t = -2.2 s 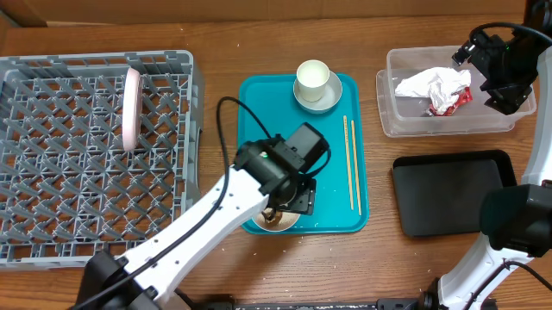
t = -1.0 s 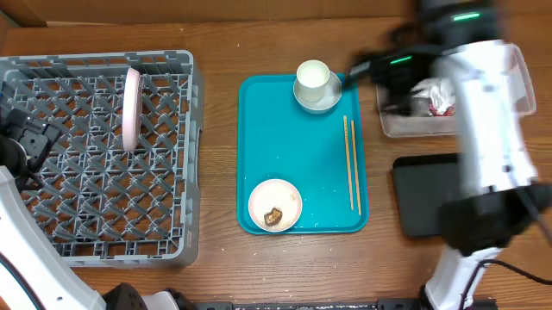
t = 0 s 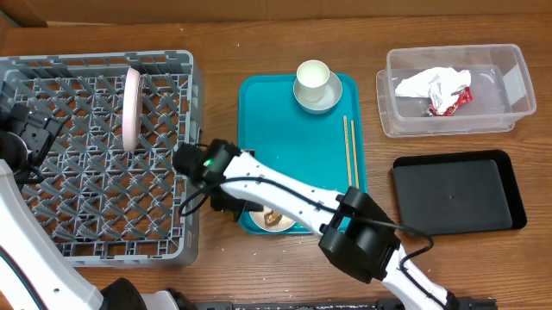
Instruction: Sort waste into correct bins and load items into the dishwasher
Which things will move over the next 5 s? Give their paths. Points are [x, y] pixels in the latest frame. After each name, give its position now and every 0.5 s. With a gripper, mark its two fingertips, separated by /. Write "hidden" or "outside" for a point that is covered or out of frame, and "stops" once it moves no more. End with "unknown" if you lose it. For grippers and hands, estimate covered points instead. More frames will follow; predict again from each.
small pink bowl: [275, 205] [275, 205] [284, 197] [320, 182] [377, 177] [434, 172] [457, 172] [450, 170] [445, 170] [442, 173] [445, 169]
brown food scrap: [273, 216] [272, 217] [279, 210] [315, 196] [373, 187] [431, 179] [459, 180] [454, 180] [451, 181] [452, 184] [456, 181]
white rice: [275, 207] [275, 207] [284, 198] [320, 184] [377, 179] [434, 173] [462, 174] [458, 174] [454, 175] [453, 178] [459, 187]
robot's right gripper: [235, 204]/[258, 203] [242, 213]/[256, 212] [254, 209]/[254, 209] [298, 160]/[298, 160] [390, 108]/[390, 108] [427, 139]/[427, 139] [447, 152]/[447, 152] [446, 147]/[446, 147] [437, 159]/[437, 159] [446, 154]/[446, 154] [455, 147]/[455, 147]

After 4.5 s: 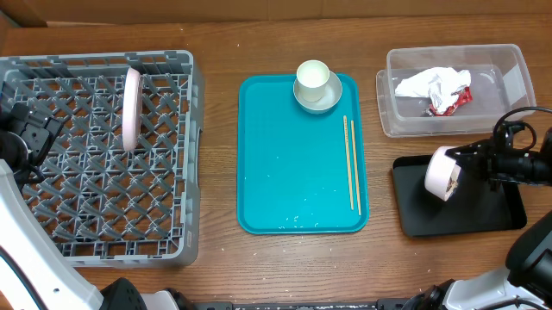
small pink bowl: [442, 173] [445, 169] [449, 164] [455, 160] [448, 163] [450, 156] [457, 157] [469, 158] [466, 155] [465, 156] [461, 155]
brown food scrap: [452, 184] [456, 181] [465, 184] [486, 201] stops
white rice: [453, 178] [459, 187] [463, 193] [460, 195] stops
robot's right gripper: [446, 154]/[446, 154] [455, 147]/[455, 147] [458, 145]/[458, 145] [459, 144]/[459, 144] [454, 144]/[454, 144] [455, 143]/[455, 143] [468, 147]/[468, 147] [482, 142]/[482, 142] [482, 140]/[482, 140] stops

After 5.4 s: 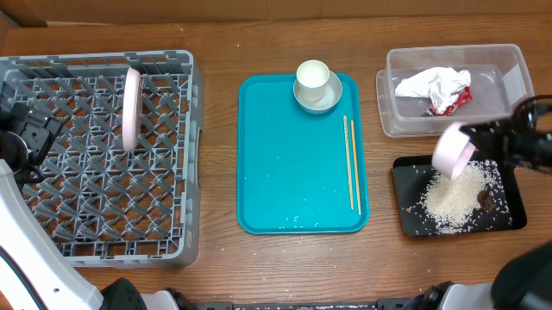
small pink bowl: [453, 151] [334, 152] [284, 184] [270, 190] [262, 194] [262, 194] [262, 194] [262, 194] [258, 192] [226, 123] [47, 108]
robot's left gripper: [21, 190]/[51, 137] [21, 190]/[51, 137] [21, 190]/[51, 137] [21, 190]/[51, 137] [24, 182]/[51, 128] [147, 159]/[184, 129] [252, 186]/[291, 184] [273, 190]/[296, 191] [280, 197]/[280, 197] [254, 118]/[254, 118] [72, 82]/[72, 82]
robot's right gripper: [458, 129]/[458, 130] [318, 135]/[318, 136] [261, 181]/[270, 182] [295, 128]/[339, 138] [478, 45]/[514, 84] [522, 50]/outside stops

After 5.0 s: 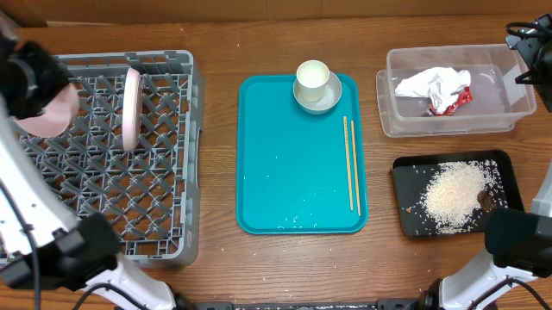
small pink bowl: [47, 108] [51, 115] [55, 121] [70, 121] [73, 119] [71, 120] [64, 135] [64, 147] [64, 151] stops
robot's left gripper: [72, 82]/[72, 82] [39, 89]/[39, 89] [48, 106]/[48, 106] [62, 103]/[62, 103] [62, 102]/[62, 102] [66, 105]/[65, 104] [59, 136]/[51, 118] [16, 151]/[15, 148] [63, 110]/[63, 110] [62, 141]/[62, 141] [18, 162]/[18, 162]

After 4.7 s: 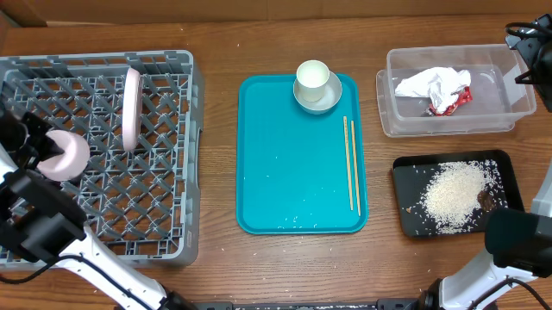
white cup: [312, 80] [312, 80] [312, 80] [312, 80] [312, 80] [312, 80] [312, 80] hidden [26, 33] [69, 53] [91, 70]
robot's left gripper: [63, 153]/[63, 153] [24, 120]/[24, 120] [217, 62]/[252, 62] [310, 49]/[343, 70] [311, 75]/[333, 90] [316, 84]/[333, 95] [324, 87]/[324, 87] [267, 2]/[267, 2] [43, 17]/[43, 17] [53, 40]/[53, 40] [76, 62]/[76, 62]

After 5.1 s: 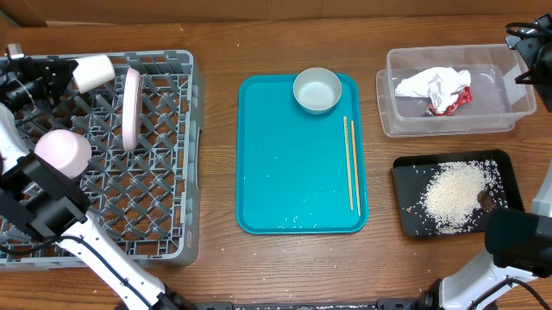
white cup: [93, 73] [97, 75] [85, 83] [82, 91] [79, 97] [81, 98] [82, 99] [81, 100] [77, 105] stops
robot's left gripper: [78, 63]/[78, 63] [81, 67]/[81, 67] [67, 83]/[67, 82] [57, 110]/[56, 101] [36, 59]/[36, 58] [91, 57]/[91, 57] [87, 80]/[87, 80] [82, 86]/[82, 86] [41, 102]/[41, 101] [68, 11]/outside [277, 40]/[317, 52]

